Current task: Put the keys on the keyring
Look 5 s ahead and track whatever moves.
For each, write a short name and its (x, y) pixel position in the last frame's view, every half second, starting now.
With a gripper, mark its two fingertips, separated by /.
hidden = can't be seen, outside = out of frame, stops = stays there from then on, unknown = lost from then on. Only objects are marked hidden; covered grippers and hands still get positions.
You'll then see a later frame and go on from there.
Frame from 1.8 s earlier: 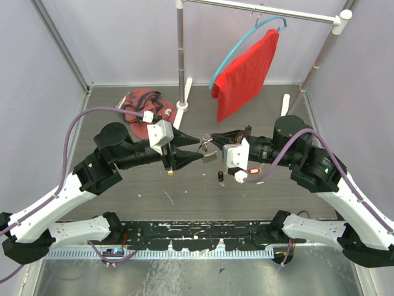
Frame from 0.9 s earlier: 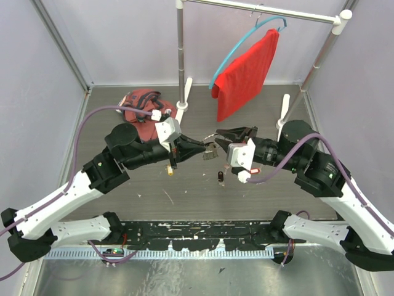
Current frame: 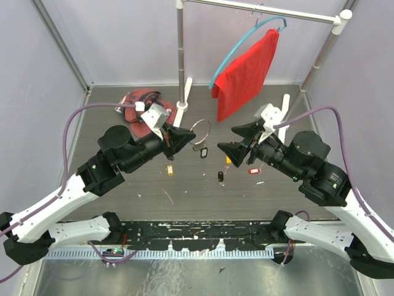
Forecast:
large metal keyring: (200, 134) (202, 137) (196, 128) (195, 121) (195, 122) (194, 124) (205, 130) (213, 134) (222, 145) (229, 156) (223, 145)
key with black tag: (204, 151) (206, 156) (201, 147) (201, 141) (204, 137) (214, 124) (224, 113) (226, 116) (225, 145) (223, 177) (226, 160)
robot's left gripper: (194, 133)/(194, 133) (195, 136)/(195, 136) (190, 127)/(190, 127) (187, 119)/(187, 119) (187, 119)/(187, 119) (185, 121)/(185, 121) (198, 132)/(198, 132) (211, 140)/(211, 140) (220, 148)/(220, 148) (224, 160)/(224, 160) (219, 148)/(219, 148)
robot's right gripper: (218, 143)/(230, 129) (216, 131)/(233, 122) (207, 144)/(217, 133) (198, 154)/(210, 139) (202, 136)/(208, 130) (215, 126)/(218, 124) (229, 113)/(230, 112) (227, 116)/(228, 115) (236, 116)/(238, 114) (236, 116)/(242, 109) (241, 137)/(256, 121)

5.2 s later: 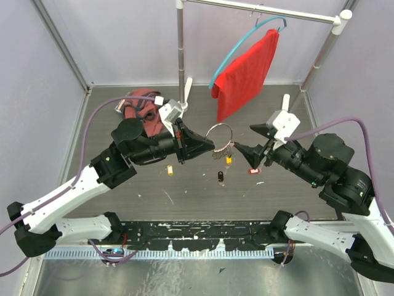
large metal keyring: (219, 139) (211, 135) (208, 131) (206, 128) (200, 110) (199, 105) (198, 128) (200, 158) (197, 180) (185, 181) (185, 181)
key with black tag: (229, 152) (215, 153) (213, 148) (212, 148) (208, 132) (208, 128) (206, 146) (208, 171) (214, 188) (207, 184) (207, 184)
robot's left gripper: (214, 144)/(214, 144) (207, 141)/(207, 141) (206, 137)/(206, 137) (202, 134)/(202, 134) (197, 117)/(197, 117) (196, 112)/(196, 112) (190, 117)/(190, 117) (202, 163)/(202, 163) (187, 180)/(195, 179) (164, 174)/(179, 171) (165, 178)/(176, 176)
robot's right gripper: (234, 144)/(248, 126) (224, 138)/(235, 125) (217, 128)/(232, 119) (224, 138)/(234, 125) (205, 150)/(209, 142) (196, 150)/(201, 141) (206, 150)/(214, 137) (252, 140)/(268, 129) (239, 145)/(254, 135) (223, 158)/(232, 152) (204, 175)/(209, 172)

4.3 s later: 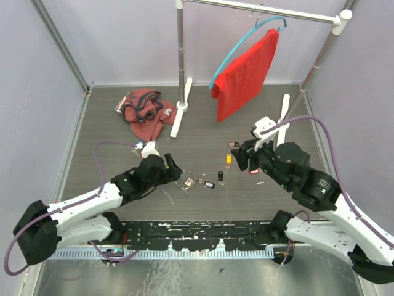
large metal keyring: (185, 181) (185, 181) (185, 181) (185, 181) (185, 181) (185, 181) (184, 181) (183, 181) (191, 169) (188, 155) (193, 140)
key with black tag: (207, 184) (207, 184) (207, 184) (207, 184) (207, 184) (207, 184) (207, 184) (207, 184) (199, 176) (195, 158) (196, 146)
robot's left gripper: (166, 173)/(181, 170) (166, 181)/(179, 179) (159, 181)/(168, 179) (159, 181)/(168, 179) (159, 181)/(168, 179) (160, 181)/(169, 179) (160, 181)/(169, 179) (160, 179)/(169, 177) (158, 166)/(168, 165) (168, 138)/(180, 145) (182, 127)/(193, 137)
robot's right gripper: (231, 150)/(243, 142) (210, 172)/(216, 169) (192, 177)/(195, 176) (187, 175)/(188, 173) (187, 177)/(190, 175) (187, 178)/(190, 176) (188, 179)/(189, 178) (187, 178)/(187, 177) (184, 160)/(184, 160) (186, 140)/(186, 140) (196, 125)/(196, 125)

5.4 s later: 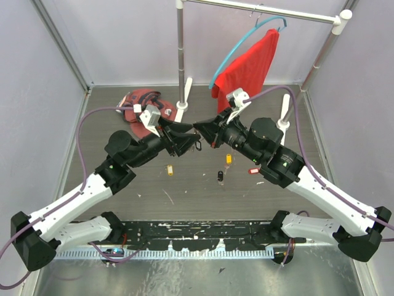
large metal keyring: (195, 138) (197, 141) (198, 141) (198, 139) (195, 141) (196, 144) (193, 144) (193, 143) (193, 144) (201, 144) (202, 148)
key with black tag: (198, 145) (206, 153) (207, 154) (205, 154) (197, 155) (197, 157) (195, 156) (196, 156) (196, 157) (205, 154) (204, 158)
robot's left gripper: (193, 126)/(200, 134) (198, 131)/(200, 133) (199, 131)/(199, 132) (199, 130)/(200, 130) (197, 133)/(197, 133) (196, 137)/(196, 138) (195, 137)/(195, 137) (196, 136)/(196, 137) (196, 137)/(197, 137) (192, 131)/(198, 145) (188, 131)/(194, 147)
robot's right gripper: (195, 124)/(196, 124) (197, 123)/(197, 123) (197, 122)/(197, 122) (196, 122)/(197, 121) (197, 129)/(200, 125) (207, 127)/(213, 121) (196, 132)/(201, 127) (194, 134)/(198, 131) (196, 131)/(197, 131) (202, 130)/(202, 130) (209, 132)/(209, 132)

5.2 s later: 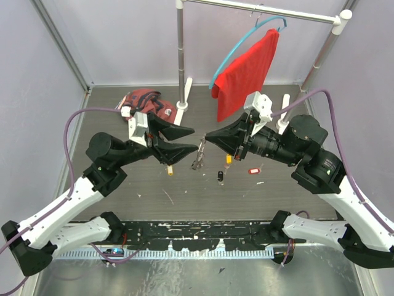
large metal keyring: (199, 152) (201, 156) (199, 160) (196, 160) (196, 159) (194, 163) (191, 168) (192, 171) (194, 171) (196, 168) (196, 164)
key with black tag: (198, 165) (205, 167) (202, 171) (193, 169) (191, 171) (189, 174) (185, 178) (188, 179) (195, 179) (200, 178) (200, 176)
robot's left gripper: (195, 131)/(198, 146) (196, 137)/(197, 148) (199, 139)/(199, 151) (202, 145)/(201, 152) (202, 147)/(202, 147) (198, 149)/(198, 149) (198, 160)/(198, 160) (200, 162)/(200, 162) (201, 163)/(201, 163) (201, 162)/(201, 162) (191, 147)/(192, 167)
robot's right gripper: (207, 135)/(207, 135) (204, 140)/(204, 140) (203, 147)/(203, 147) (201, 145)/(201, 145) (201, 149)/(203, 140) (206, 155)/(208, 145) (207, 164)/(208, 151) (202, 163)/(203, 154) (201, 163)/(201, 157) (201, 159)/(201, 159) (205, 153)/(205, 153)

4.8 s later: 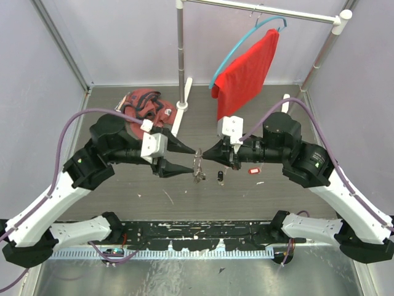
large metal keyring: (198, 165) (191, 163) (185, 161) (179, 160) (175, 167) (174, 171) (175, 170) (174, 170) (175, 170) (177, 171) (179, 171)
key with black tag: (202, 176) (196, 175) (191, 173) (185, 173) (177, 181) (177, 183) (180, 182) (179, 184) (176, 185) stops
robot's left gripper: (196, 154)/(195, 170) (181, 135)/(187, 155) (175, 135)/(182, 156) (174, 143)/(180, 160) (179, 147)/(181, 154) (179, 149)/(179, 149) (179, 150)/(179, 150) (178, 148)/(180, 154) (180, 149)/(181, 152) stops
robot's right gripper: (203, 155)/(203, 155) (205, 150)/(205, 150) (195, 144)/(195, 144) (187, 144)/(187, 144) (182, 147)/(182, 147) (182, 148)/(182, 148) (182, 147)/(182, 147) (182, 147)/(182, 147) (182, 148)/(182, 148) (182, 149)/(182, 147) (185, 150)/(185, 141)

